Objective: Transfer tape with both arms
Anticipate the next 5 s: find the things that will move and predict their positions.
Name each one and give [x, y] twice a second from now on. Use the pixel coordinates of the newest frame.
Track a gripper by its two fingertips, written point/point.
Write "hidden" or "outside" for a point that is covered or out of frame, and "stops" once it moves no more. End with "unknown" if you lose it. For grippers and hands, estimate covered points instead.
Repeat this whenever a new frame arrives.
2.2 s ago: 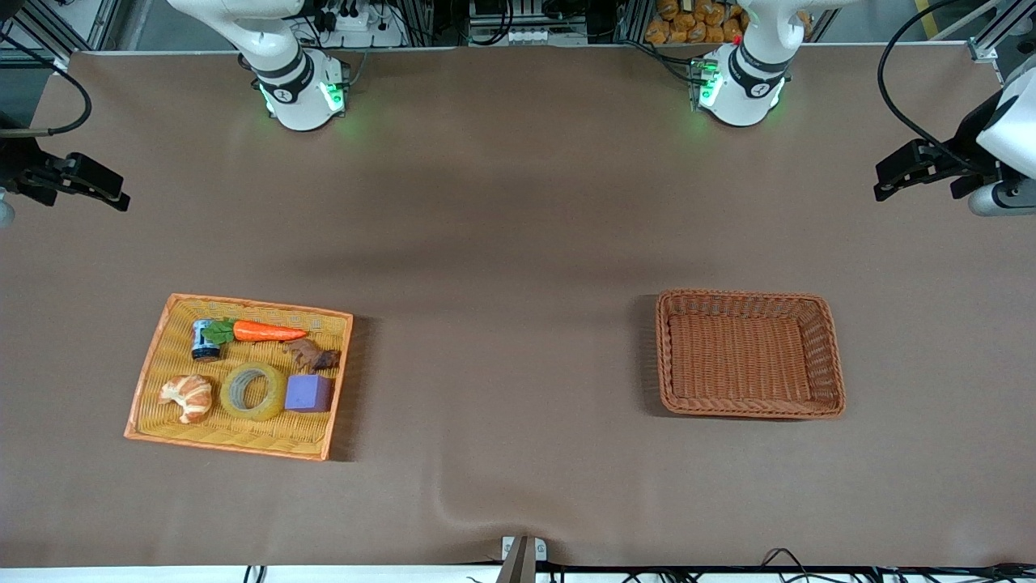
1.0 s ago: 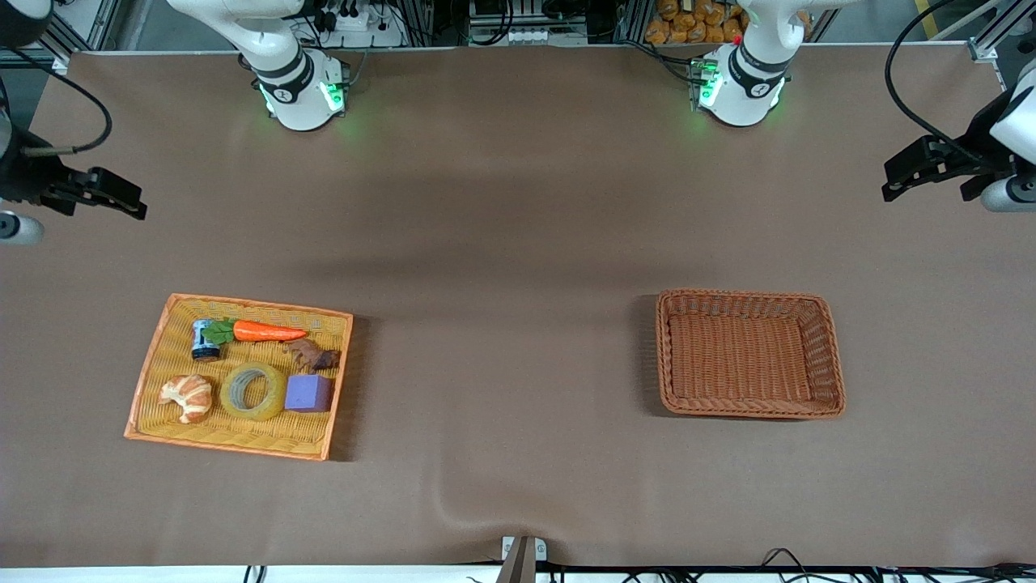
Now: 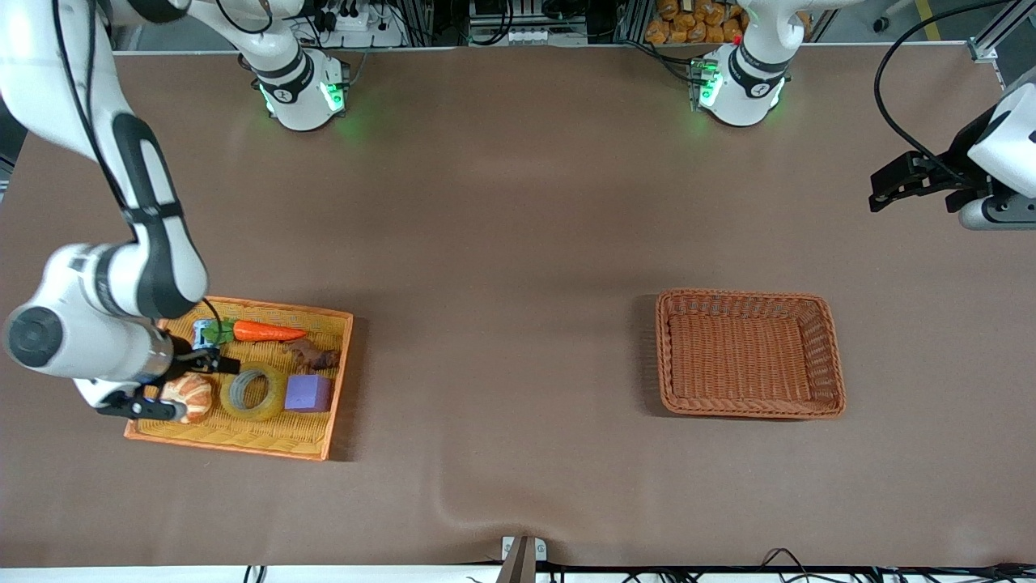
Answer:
yellow tape roll: [252, 392] [252, 392] [243, 394] [216, 379] [337, 343] [460, 344] [501, 347] stops
robot's left gripper: [875, 206]/[946, 206] [873, 209]/[944, 208] [873, 210]/[943, 209] [874, 211]/[944, 210] [874, 213]/[945, 212] [871, 215]/[941, 215] [819, 235]/[886, 239] [777, 260]/[843, 268] [628, 316]/[685, 322] [554, 356]/[604, 356] [544, 360]/[593, 358]
robot's right gripper: [190, 365]/[235, 369] [217, 381]/[254, 385] [230, 385]/[240, 386] [174, 382]/[185, 382] [301, 334]/[311, 337] [465, 325]/[475, 329] [404, 341]/[435, 357] [221, 329]/[267, 340] [147, 291]/[203, 288] [76, 235]/[143, 225] [71, 228]/[138, 219]

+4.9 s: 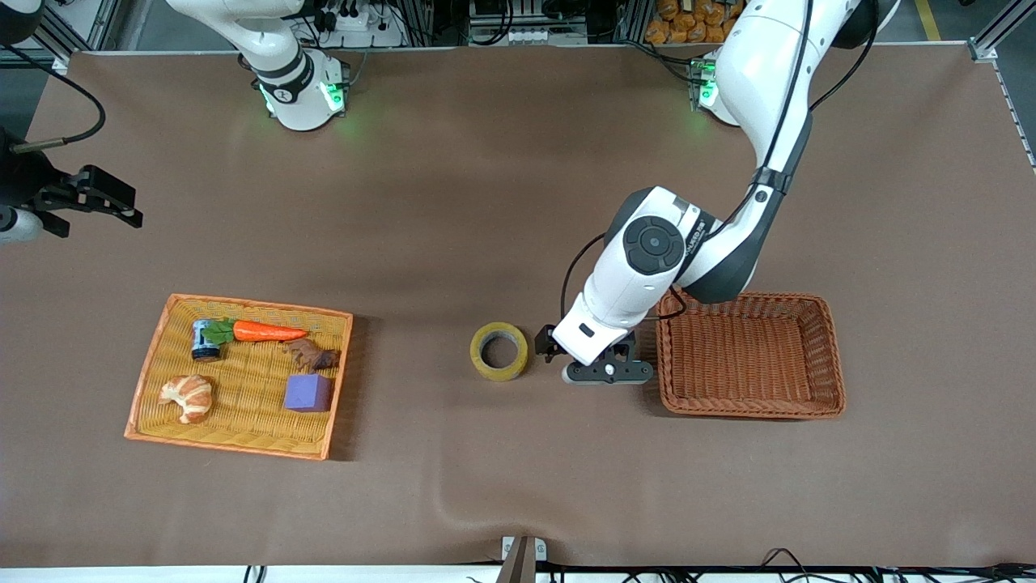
yellow tape roll: [499, 350] [499, 350] [499, 350] [499, 351] [498, 351] [510, 354] [613, 361] [733, 362] [766, 340] stops
robot's left gripper: [548, 359]/[597, 359] [508, 352]/[554, 350] [494, 360]/[537, 361] [495, 358]/[539, 361] [502, 356]/[530, 359] [515, 356]/[526, 357] [613, 369]/[626, 368] [769, 363]/[782, 361] [784, 341]/[797, 339] [814, 349]/[864, 341] [867, 267]/[933, 255]
robot's right gripper: [70, 231]/[137, 221] [71, 220]/[136, 212] [55, 205]/[119, 200] [46, 218]/[113, 213] [46, 219]/[112, 213] [45, 220]/[112, 214] [44, 220]/[111, 213] [33, 221]/[100, 214] [32, 217]/[98, 216] [32, 206]/[97, 207] [17, 203]/[82, 205]

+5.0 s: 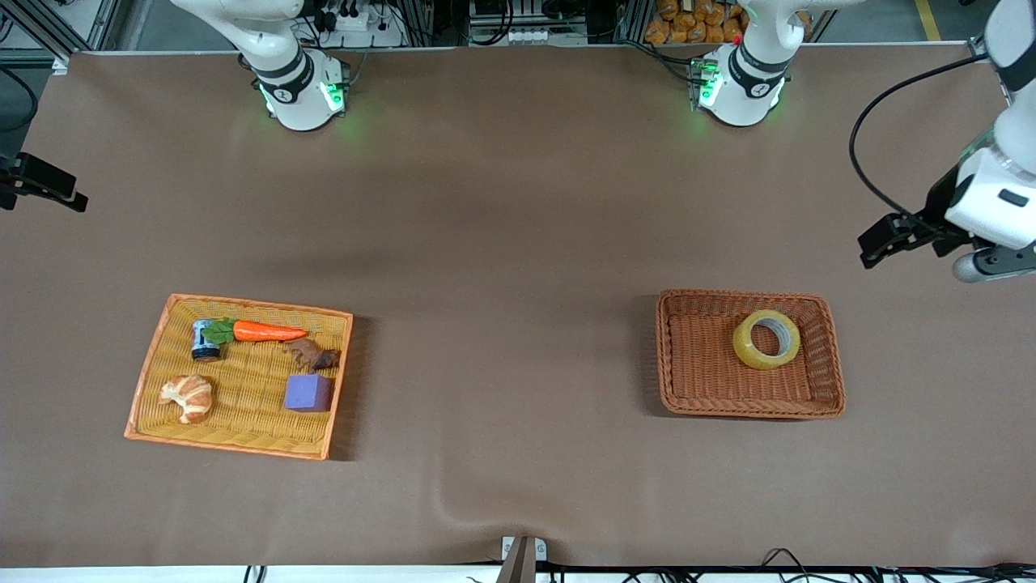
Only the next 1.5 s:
robot's left gripper: [869, 263]/[935, 251] [908, 235]/[976, 229] [877, 198]/[943, 195] [878, 195]/[943, 188]

